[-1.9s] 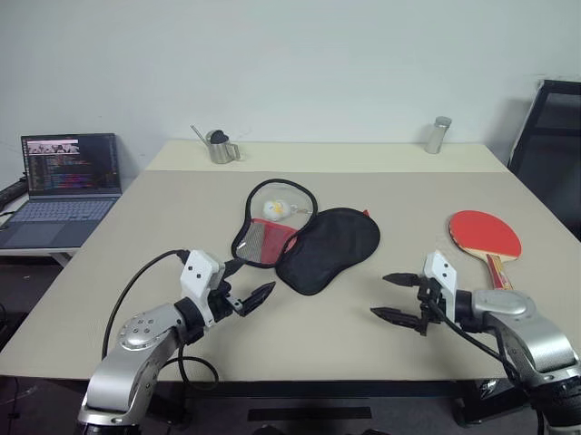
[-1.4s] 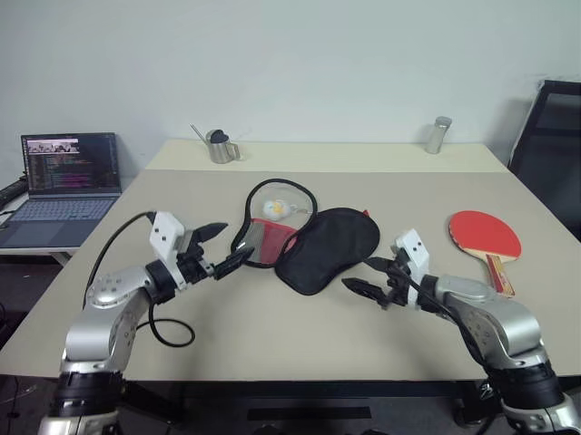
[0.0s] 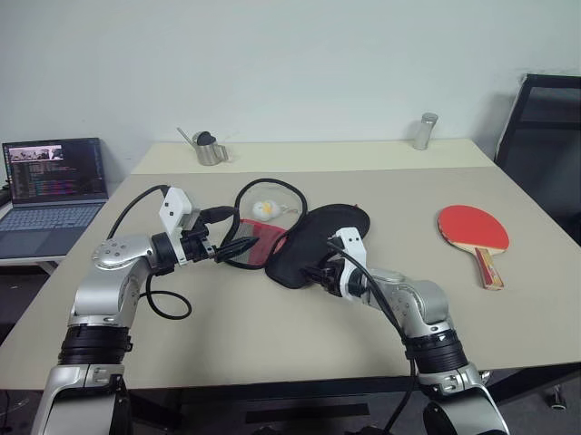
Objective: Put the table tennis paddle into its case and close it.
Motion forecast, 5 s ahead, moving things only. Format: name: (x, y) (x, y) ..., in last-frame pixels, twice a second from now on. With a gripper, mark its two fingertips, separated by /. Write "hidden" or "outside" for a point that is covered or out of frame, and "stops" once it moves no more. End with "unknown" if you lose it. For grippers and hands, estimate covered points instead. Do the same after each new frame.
red and black paddle case: (294, 234) (301, 242) (324, 249) (339, 249) stops
red table tennis paddle: (476, 239) (476, 239) (476, 239) (476, 239) (476, 239) (476, 239) (475, 239) (467, 238) (433, 229) (400, 221) (377, 222)
white plush zipper keychain: (267, 210) (269, 210) (281, 212) (290, 214) stops
left gripper: (238, 209)/(260, 237) (246, 212)/(266, 242) (255, 216)/(274, 245) (262, 217)/(281, 247) (268, 218)/(285, 248) (280, 214)/(295, 246) (290, 210)/(304, 244) (288, 210)/(303, 244) (284, 211)/(299, 244) (279, 212)/(296, 244) (276, 214)/(293, 246)
right gripper: (315, 261)/(300, 270) (335, 274)/(328, 279) (374, 275)/(367, 281) (396, 269)/(391, 274) (403, 263)/(397, 268) (443, 247)/(432, 259) (479, 239)/(462, 256) (470, 248)/(455, 258) (441, 243)/(428, 251) (413, 239)/(400, 245) (393, 242)/(381, 247)

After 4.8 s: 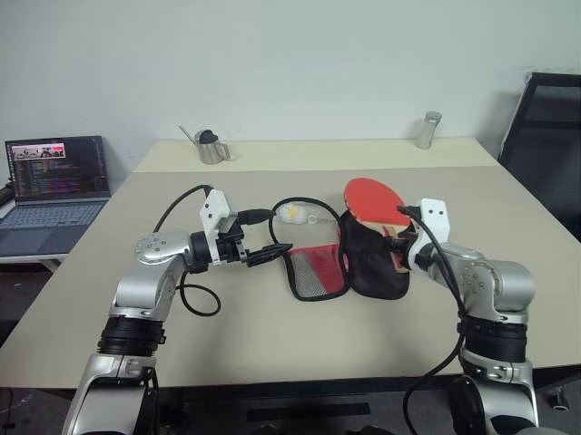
red and black paddle case: (340, 249) (340, 249) (340, 249) (340, 249) (340, 249) (340, 249) (340, 249) (341, 249) (343, 249) (359, 245) (379, 243)
red table tennis paddle: (379, 216) (373, 231) (374, 238) (375, 240) (375, 240) (375, 240) (375, 240) (376, 240) (379, 241) stops
left gripper: (277, 213)/(293, 245) (275, 215)/(292, 247) (275, 217)/(291, 248) (275, 217)/(291, 248) (274, 220)/(290, 251) (265, 223)/(283, 252) (251, 227)/(270, 255) (251, 235)/(268, 259) (269, 240)/(285, 264) (313, 227)/(329, 255) (354, 208)/(368, 239)
right gripper: (396, 236)/(384, 241) (388, 251)/(376, 255) (389, 258)/(376, 264) (387, 260)/(374, 266) (389, 258)/(368, 275) (394, 239)/(370, 257) (396, 212)/(369, 231) (392, 215)/(379, 251) (393, 218)/(379, 256) (411, 220)/(396, 257) (433, 226)/(413, 258)

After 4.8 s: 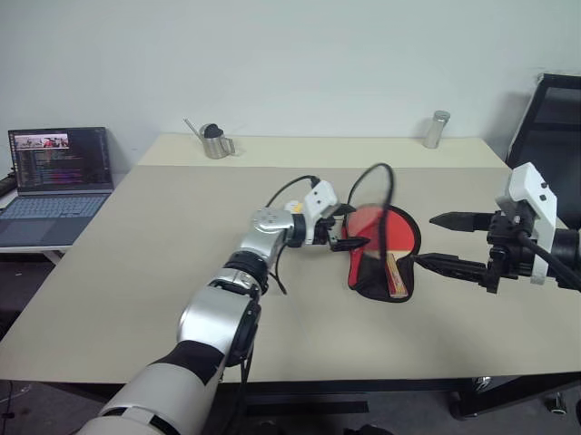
red and black paddle case: (379, 241) (379, 247) (381, 248) (379, 248) (371, 248) (357, 245) (340, 255) (329, 280) (324, 300) (325, 302) (326, 305)
red table tennis paddle: (382, 242) (380, 241) (382, 242) (380, 241) (371, 240) (356, 238) (339, 248) (329, 271) (324, 288) stops
white plush zipper keychain: (299, 211) (296, 212) (298, 211) (297, 212) (290, 213) (277, 215) (269, 217) (272, 221) (278, 225) stops
left gripper: (357, 209)/(371, 240) (351, 206)/(364, 238) (310, 197)/(324, 229) (299, 191)/(315, 224) (298, 190)/(314, 223) (268, 214)/(282, 247) (247, 244)/(258, 277) (249, 259)/(257, 296) (252, 268)/(258, 306) (256, 255)/(265, 291) (259, 243)/(271, 276)
right gripper: (428, 220)/(410, 257) (440, 235)/(416, 258) (431, 248)/(405, 256) (420, 255)/(393, 258) (394, 256)/(383, 260) (376, 255)/(369, 259) (361, 264)/(353, 269) (352, 288)/(345, 293) (350, 301)/(341, 307) (355, 281)/(337, 290) (361, 261)/(334, 273)

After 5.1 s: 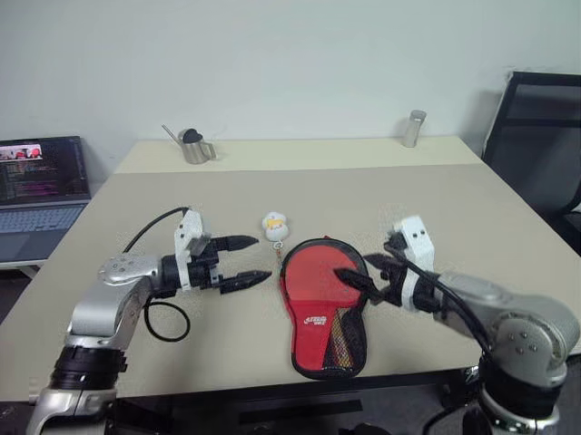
white plush zipper keychain: (276, 227) (281, 226) (281, 226) (281, 226) (285, 225) (296, 220) (307, 215) (326, 215) (367, 224) (408, 234) (412, 247)
left gripper: (260, 240)/(272, 273) (241, 208)/(265, 227) (257, 212)/(280, 227) (269, 215)/(288, 231) (281, 219)/(295, 233) (290, 214)/(304, 228) (299, 208)/(313, 223) (317, 207)/(330, 223) (359, 216)/(368, 233) (401, 224)/(406, 244) (405, 237)/(408, 265)
right gripper: (362, 256)/(333, 269) (342, 261)/(314, 281) (333, 266)/(306, 285) (331, 268)/(303, 285) (330, 270)/(300, 285) (329, 275)/(302, 290) (328, 281)/(303, 295) (328, 284)/(303, 299) (327, 287)/(303, 302) stops

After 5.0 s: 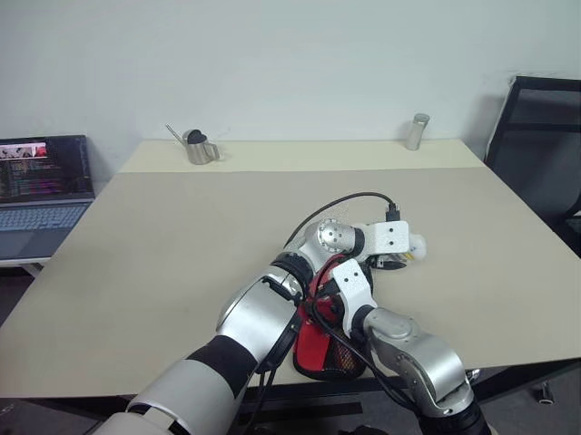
red and black paddle case: (329, 305) (326, 305) (328, 305) (325, 305) (327, 305) (328, 305) (328, 305) (333, 307) (338, 309) (346, 313) (346, 313)
red table tennis paddle: (328, 293) (325, 293) (328, 293) (324, 293) (326, 293) (328, 293) (328, 293) (332, 295) (337, 296) (344, 300) (344, 300)
white plush zipper keychain: (412, 247) (391, 253) (397, 253) (391, 252) (392, 252) (392, 252) (392, 254) (407, 309) (418, 360) (419, 381) (424, 421)
left gripper: (405, 237)/(408, 265) (357, 204)/(374, 232) (320, 207)/(333, 237) (329, 241)/(340, 271) (331, 248)/(341, 280) (332, 253)/(340, 285) (332, 264)/(339, 295) (337, 266)/(344, 297) (343, 267)/(349, 299) (353, 270)/(360, 302) (358, 269)/(365, 301)
right gripper: (325, 289)/(301, 304) (322, 288)/(300, 304) (347, 271)/(316, 291) (410, 234)/(393, 269) (402, 233)/(397, 269) (390, 238)/(390, 268) (392, 247)/(392, 262) (410, 300)/(410, 316) (423, 351)/(424, 368) (426, 372)/(425, 391) (430, 411)/(429, 431)

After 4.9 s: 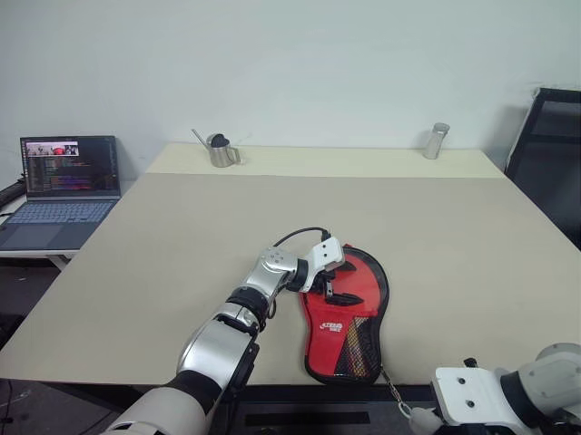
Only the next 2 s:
red and black paddle case: (346, 313) (346, 313) (340, 313) (332, 312) (333, 312)
red table tennis paddle: (344, 300) (344, 300) (339, 300) (331, 299) (332, 298)
white plush zipper keychain: (426, 422) (415, 416) (363, 411) (345, 403) (349, 403)
left gripper: (358, 269)/(365, 301) (360, 268)/(367, 300) (355, 268)/(363, 298) (303, 262)/(313, 295) (269, 252)/(288, 281)
right gripper: (433, 412)/(431, 431) (419, 403)/(421, 428) (398, 314)/(396, 361) (398, 246)/(383, 280) (422, 229)/(405, 254)

